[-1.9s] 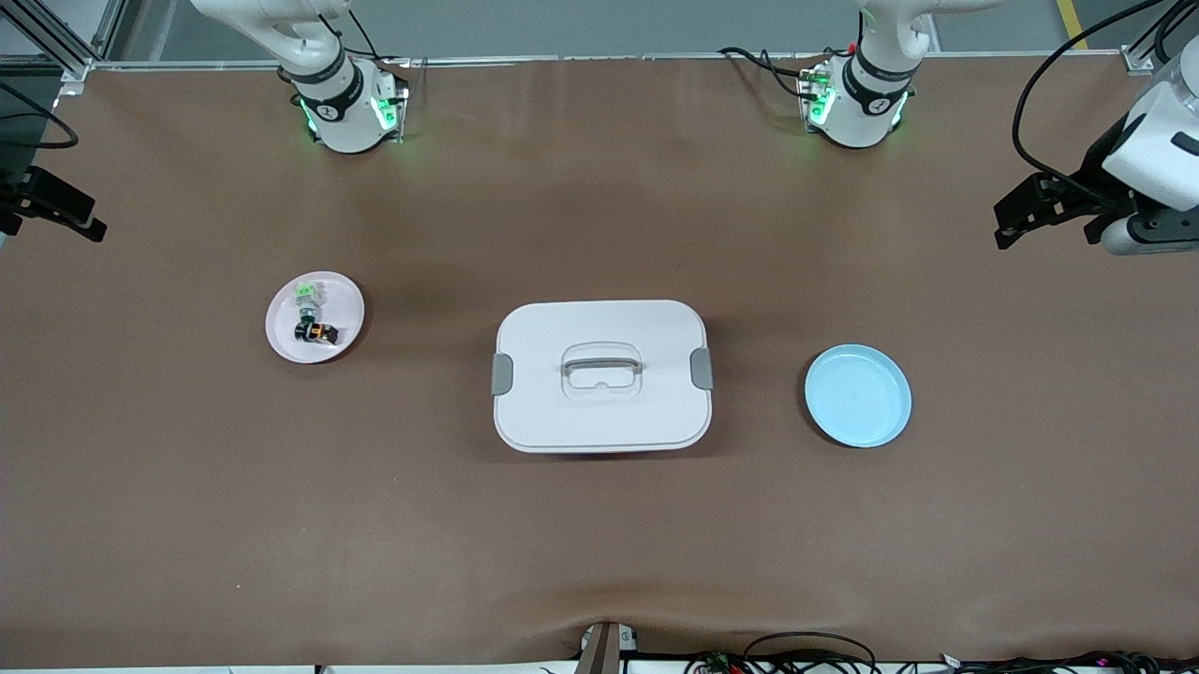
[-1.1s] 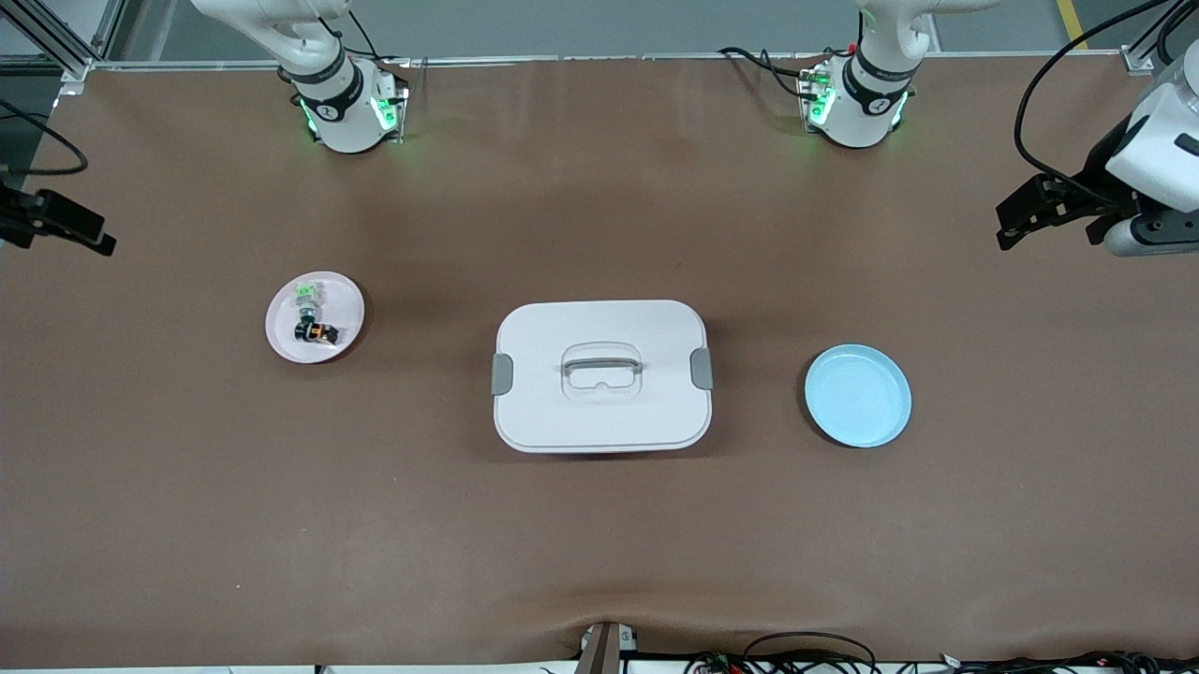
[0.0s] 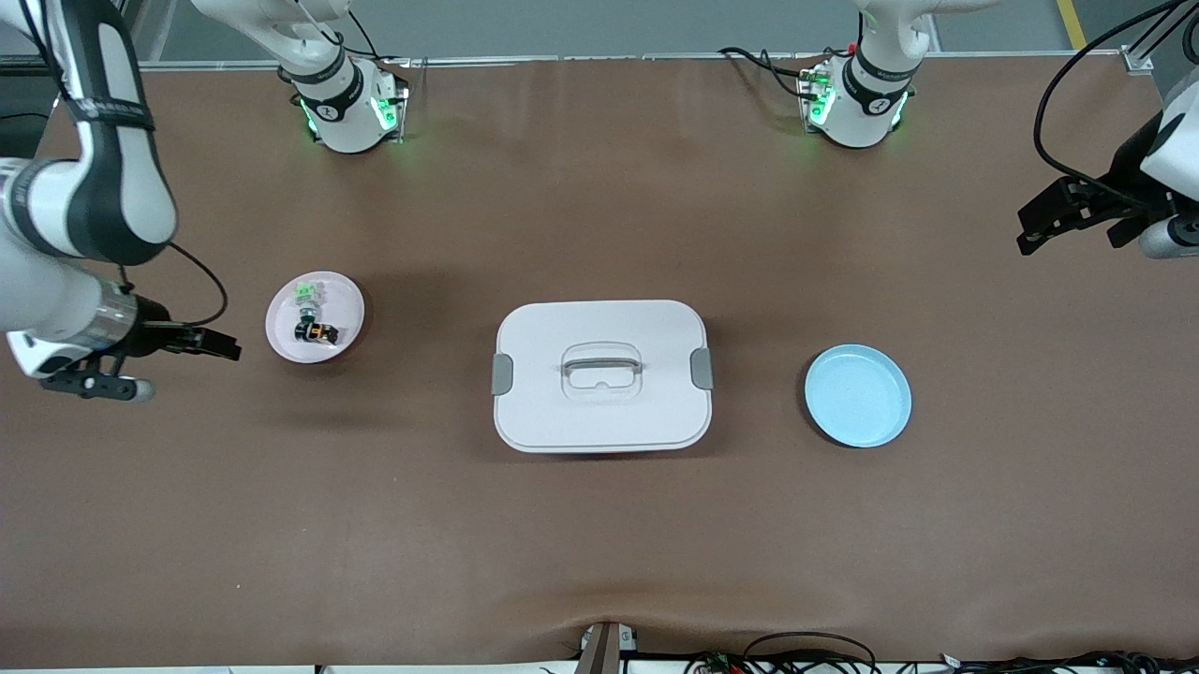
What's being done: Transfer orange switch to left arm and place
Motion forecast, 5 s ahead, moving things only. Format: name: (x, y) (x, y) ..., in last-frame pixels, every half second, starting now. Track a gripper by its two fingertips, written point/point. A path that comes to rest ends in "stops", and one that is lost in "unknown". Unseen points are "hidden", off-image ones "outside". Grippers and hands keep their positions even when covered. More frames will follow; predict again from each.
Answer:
orange and black switch: (317, 333) (317, 333) (317, 333) (317, 333) (317, 333) (317, 333) (317, 333) (317, 332) (316, 327) (336, 325) (412, 330)
robot's left gripper: (1024, 248)/(1106, 242) (1024, 249)/(1106, 242) (1021, 250)/(1103, 244) (1018, 251)/(1101, 245) (1018, 251)/(1100, 245) (1017, 252)/(1099, 246) (1017, 252)/(1099, 246) (1013, 252)/(1094, 247) (1010, 251)/(1092, 247) (977, 248)/(1058, 248) (876, 230)/(951, 241)
robot's right gripper: (183, 347)/(236, 354) (244, 345)/(292, 353) (259, 342)/(305, 349) (273, 334)/(316, 342) (282, 336)/(325, 344) (287, 332)/(330, 340) (294, 330)/(337, 337) (301, 332)/(334, 337) (305, 319)/(336, 327) (309, 305)/(337, 327) (390, 299)/(411, 333)

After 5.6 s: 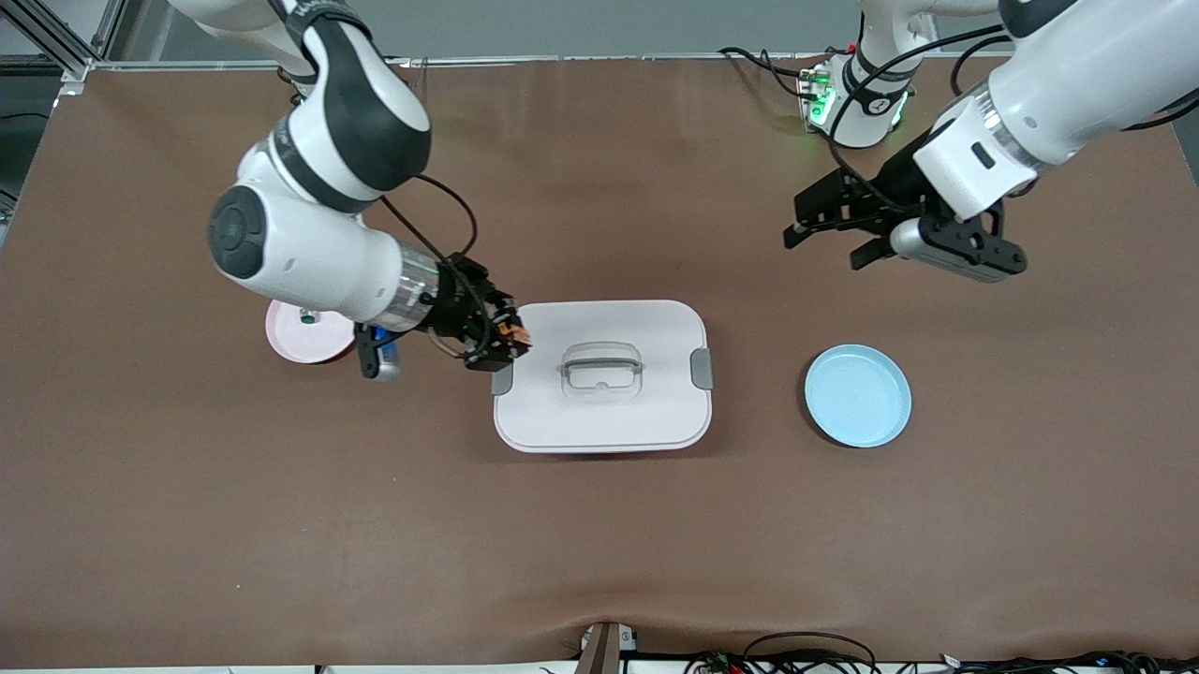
orange and black switch: (510, 335) (566, 330) (609, 335) (646, 332) (687, 307) (711, 292) (731, 289) (745, 298) (759, 307) (816, 335) (865, 361)
robot's left gripper: (788, 241)/(849, 261) (736, 248)/(786, 268) (728, 243)/(772, 263) (726, 275)/(765, 289) (712, 288)/(750, 301) (693, 277)/(730, 292) (695, 279)/(721, 291) (697, 280)/(718, 290) (728, 302)/(750, 311) (790, 331)/(815, 338) (853, 358)/(878, 370)
robot's right gripper: (509, 304)/(522, 349) (571, 293)/(577, 344) (617, 299)/(619, 350) (655, 298)/(651, 349) (706, 272)/(701, 323) (723, 261)/(717, 313) (734, 248)/(729, 301) (734, 248)/(730, 301) (731, 240)/(724, 310) (688, 242)/(695, 308) (532, 288)/(576, 332)

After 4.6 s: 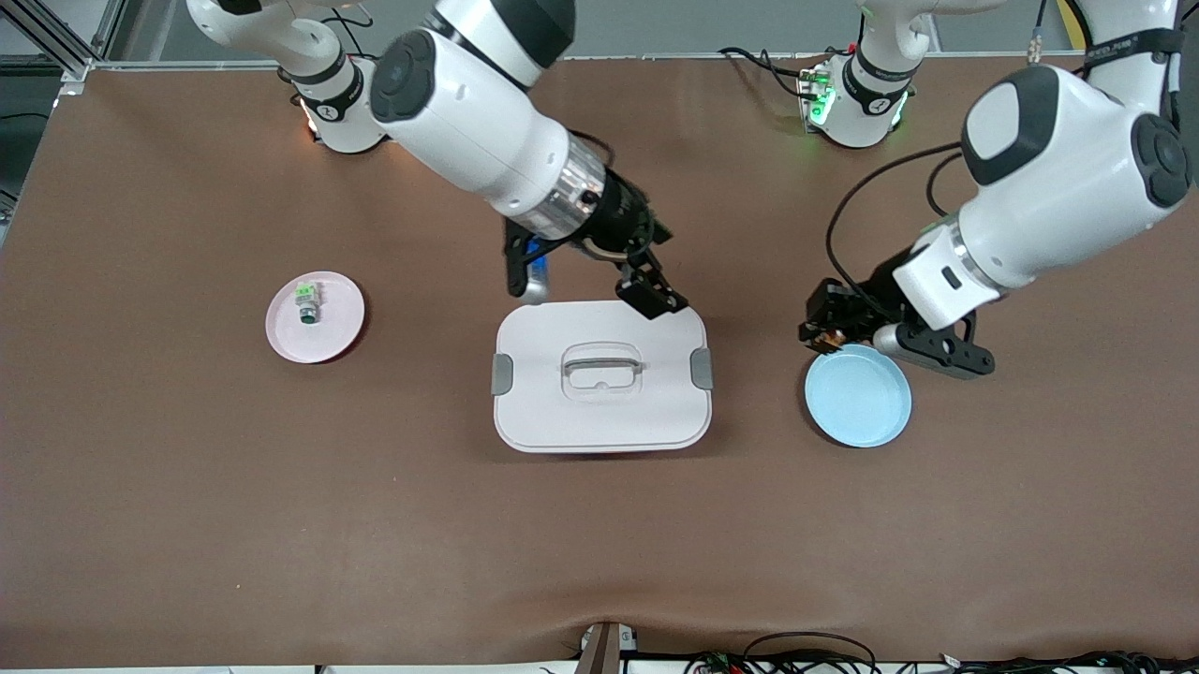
orange and black switch: (824, 339) (871, 365) (873, 381) (874, 395) (867, 395) stops
robot's left gripper: (801, 334)/(826, 343) (857, 360)/(882, 373) (873, 370)/(894, 388) (858, 390)/(873, 411) (856, 389)/(865, 410) (855, 388)/(859, 409) (850, 386)/(855, 409) (855, 384)/(870, 432) (870, 391)/(905, 438) (901, 375)/(954, 418) (912, 355)/(981, 377)
robot's right gripper: (668, 243)/(682, 306) (517, 298)/(566, 338) (374, 366)/(445, 378) (245, 352)/(318, 358) (121, 326)/(196, 331) (98, 315)/(170, 321) (71, 297)/(147, 305) (21, 259)/(105, 268) (19, 248)/(103, 257) (37, 232)/(116, 240) (44, 226)/(121, 234)

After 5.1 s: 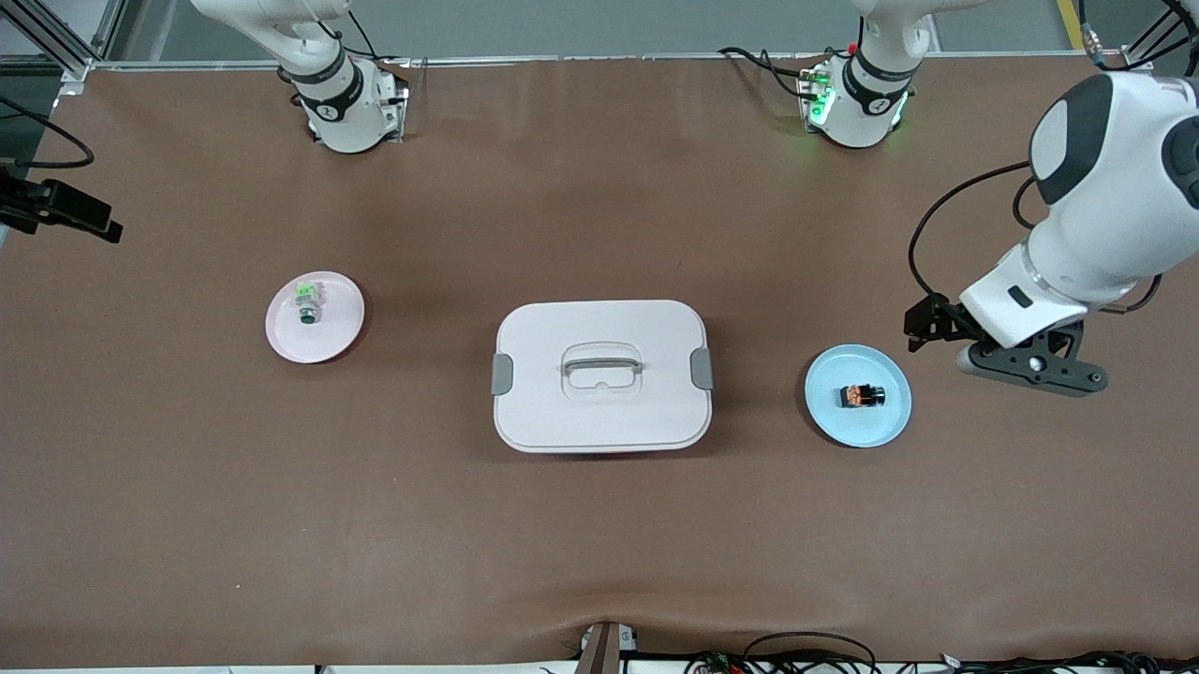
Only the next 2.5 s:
robot's left gripper: (914, 346)/(985, 362) (959, 331)/(1035, 338) (972, 263)/(1050, 269) (991, 211)/(1073, 215) stops

